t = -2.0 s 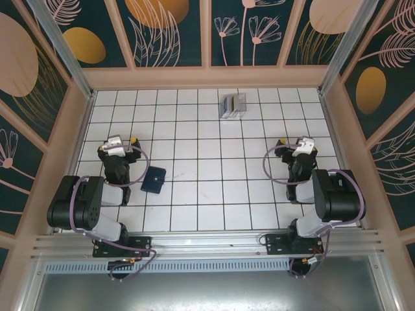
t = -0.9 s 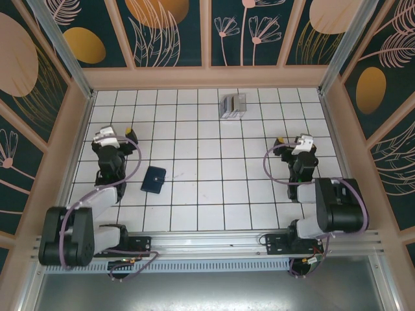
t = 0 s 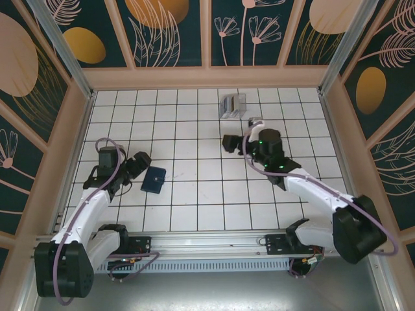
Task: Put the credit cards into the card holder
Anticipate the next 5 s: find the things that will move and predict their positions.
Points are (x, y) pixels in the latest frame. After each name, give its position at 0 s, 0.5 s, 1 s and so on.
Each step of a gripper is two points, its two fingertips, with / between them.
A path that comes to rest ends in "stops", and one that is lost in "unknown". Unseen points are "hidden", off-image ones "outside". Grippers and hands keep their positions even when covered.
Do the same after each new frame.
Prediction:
dark blue card holder wallet: (154, 180) (154, 180) (169, 180) (169, 180) (174, 179) (178, 178) (179, 178) (179, 178) (179, 178) (179, 175) (178, 173)
robot's left gripper: (135, 171)/(148, 159) (144, 182)/(155, 172) (169, 181)/(182, 173) (156, 177)/(170, 173) (165, 185)/(173, 182) (170, 184)/(180, 179) (164, 183)/(172, 177) (167, 182)/(174, 177) (175, 181)/(179, 178) (177, 177)/(181, 174) (177, 174)/(178, 173)
robot's right gripper: (225, 135)/(244, 134) (204, 150)/(222, 149) (206, 151)/(223, 152) (206, 149)/(224, 150) (208, 149)/(226, 151) (201, 162)/(215, 162) (190, 174)/(197, 174) (183, 173)/(189, 173) (183, 175)/(189, 176) stops

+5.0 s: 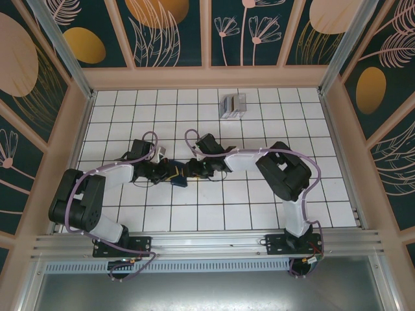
dark blue card holder wallet: (178, 173) (179, 170) (180, 169) (182, 168) (184, 168) (201, 168) (213, 170) (219, 170) stops
robot's left gripper: (177, 174)/(178, 173) (177, 171)/(178, 170) (180, 169)/(181, 168) (181, 167)/(181, 166) (182, 167)/(182, 166) (200, 170)/(201, 169) (211, 171)/(212, 171) (209, 170)/(215, 167) (204, 170)/(211, 166) stops
robot's right gripper: (184, 175)/(191, 176) (183, 167)/(190, 168) (181, 166)/(188, 166) (183, 165)/(191, 165) (187, 163)/(187, 163) (217, 162)/(217, 162) (229, 167)/(229, 167) (234, 166)/(234, 167) (229, 166)/(237, 168) (224, 176)/(231, 178) (223, 176)/(230, 179)

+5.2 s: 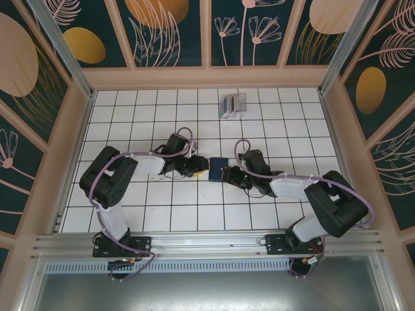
dark blue card holder wallet: (219, 170) (218, 169) (213, 165) (211, 166) (208, 165) (208, 165) (209, 165) (209, 165) (210, 163) (211, 159) (209, 154)
robot's left gripper: (203, 171)/(209, 168) (205, 170)/(210, 168) (208, 169)/(211, 166) (203, 168)/(207, 164) (190, 166)/(194, 163) (196, 164)/(200, 161) (197, 165)/(201, 163) (199, 166)/(202, 164) (199, 166)/(202, 164) (204, 166)/(206, 164) (212, 171)/(214, 168)
robot's right gripper: (223, 176)/(228, 178) (221, 175)/(225, 176) (215, 168)/(219, 169) (207, 171)/(213, 172) (207, 167)/(214, 168) (218, 172)/(219, 172) (216, 174)/(216, 175) (215, 172)/(216, 174) (214, 168)/(217, 170) (214, 160)/(218, 162) (211, 158)/(215, 161)

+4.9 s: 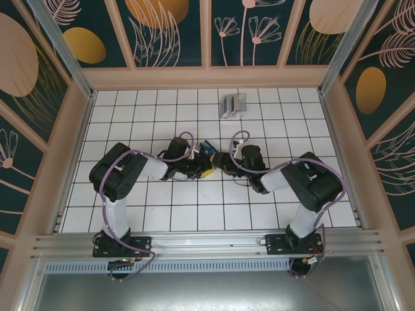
dark blue card holder wallet: (209, 154) (209, 156) (207, 154) (203, 156) (202, 157) (202, 157) (202, 157) (199, 155) (196, 154) (196, 154) (192, 158)
robot's left gripper: (212, 171)/(214, 168) (207, 170)/(210, 168) (195, 162)/(200, 157) (185, 154)/(191, 146) (178, 157)/(185, 148) (186, 153)/(193, 149) (189, 158)/(195, 153) (180, 151)/(185, 143) (179, 159)/(186, 152) stops
robot's right gripper: (211, 158)/(214, 161) (212, 159)/(216, 162) (208, 158)/(211, 159) (196, 157)/(202, 156) (187, 152)/(195, 151) (205, 140)/(216, 143) (198, 144)/(208, 148) (189, 142)/(198, 147) (184, 137)/(192, 144) (184, 137)/(187, 140) (183, 143)/(185, 145)

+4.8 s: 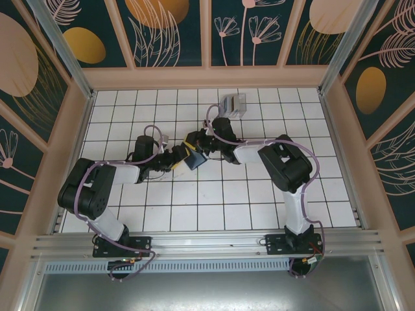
dark blue card holder wallet: (193, 157) (189, 160) (189, 160) (194, 159) (191, 157) (187, 155) (184, 156) (185, 156) (186, 156) (186, 153) (185, 148)
robot's left gripper: (181, 161)/(189, 154) (180, 162)/(188, 154) (177, 169)/(184, 163) (183, 159)/(186, 157) (175, 159)/(181, 152) (174, 159)/(181, 152) (174, 159)/(181, 151) (176, 156)/(181, 148) (176, 155)/(181, 147) (176, 154)/(180, 146) (178, 158)/(182, 151)
robot's right gripper: (184, 140)/(186, 142) (183, 142)/(186, 146) (192, 150)/(198, 154) (187, 155)/(191, 158) (186, 157)/(188, 157) (184, 159)/(186, 160) (180, 155)/(184, 157) (179, 154)/(180, 155) (178, 153)/(180, 155) (179, 151)/(180, 153) (184, 143)/(185, 144)

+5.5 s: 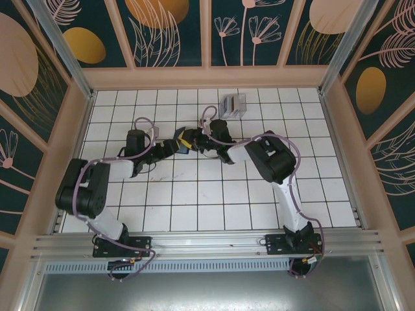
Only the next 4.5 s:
dark blue card holder wallet: (184, 141) (184, 141) (184, 141) (188, 142) (195, 146) (202, 152) stops
robot's left gripper: (169, 150)/(179, 145) (167, 140)/(181, 144) (168, 135)/(182, 138) (174, 138)/(176, 138) (190, 147)/(192, 146) (193, 153)/(195, 152) stops
robot's right gripper: (180, 137)/(182, 140) (178, 130)/(181, 134) (178, 128)/(181, 133) (191, 130)/(194, 136) (206, 148)/(212, 152) (208, 161)/(214, 165) (207, 159)/(211, 162) (207, 160)/(212, 162) (207, 160)/(210, 162) (205, 158)/(207, 159)

